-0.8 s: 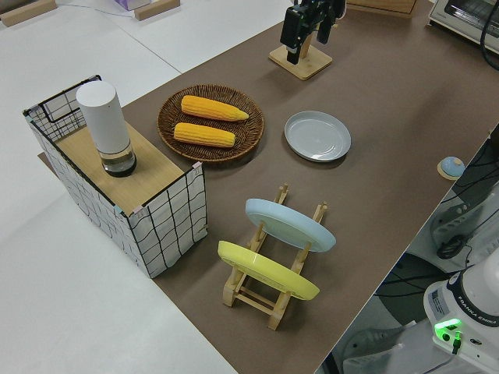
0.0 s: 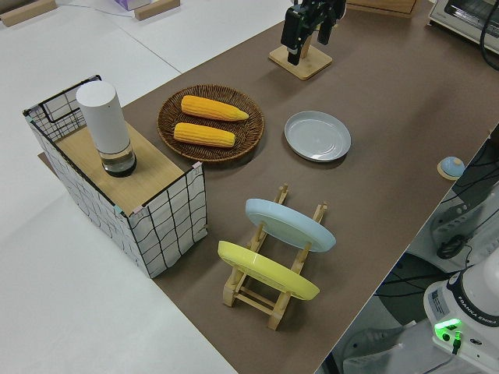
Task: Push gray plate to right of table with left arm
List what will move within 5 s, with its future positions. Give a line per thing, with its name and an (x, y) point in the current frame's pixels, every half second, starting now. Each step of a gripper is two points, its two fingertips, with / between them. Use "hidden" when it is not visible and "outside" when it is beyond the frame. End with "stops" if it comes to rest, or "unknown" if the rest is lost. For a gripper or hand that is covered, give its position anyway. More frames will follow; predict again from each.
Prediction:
gray plate: (317, 136) (317, 136) (317, 136) (317, 136) (317, 136) (317, 136) (318, 136) (321, 138) (326, 138) (337, 128) (350, 118)
black robot gripper: (294, 63)/(323, 43) (294, 81)/(321, 60) (294, 98)/(320, 78) (295, 118)/(319, 98) (300, 147)/(322, 127) (299, 157)/(320, 137) (299, 166)/(318, 146) (302, 165)/(312, 154) (308, 161)/(311, 157) (321, 150)/(324, 146) (337, 138)/(340, 135)

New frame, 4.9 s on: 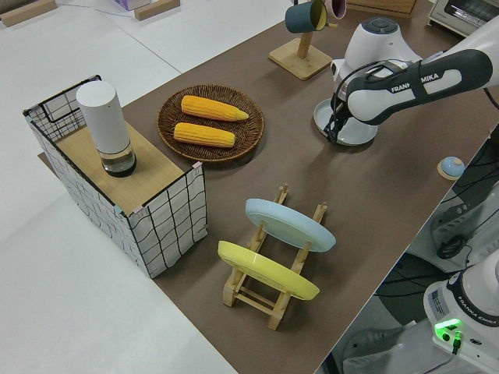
gray plate: (345, 122) (363, 108) (381, 95) (397, 84) (403, 78) (409, 72) stops
black robot gripper: (331, 142)/(334, 139) (352, 128)/(355, 125) (373, 114)/(376, 111) (391, 102)/(394, 99) (398, 97)/(401, 94) (405, 92)/(408, 89) (404, 86)/(412, 78) (402, 81)/(416, 66) (391, 77)/(407, 59) (375, 74)/(392, 56) (359, 72)/(377, 54)

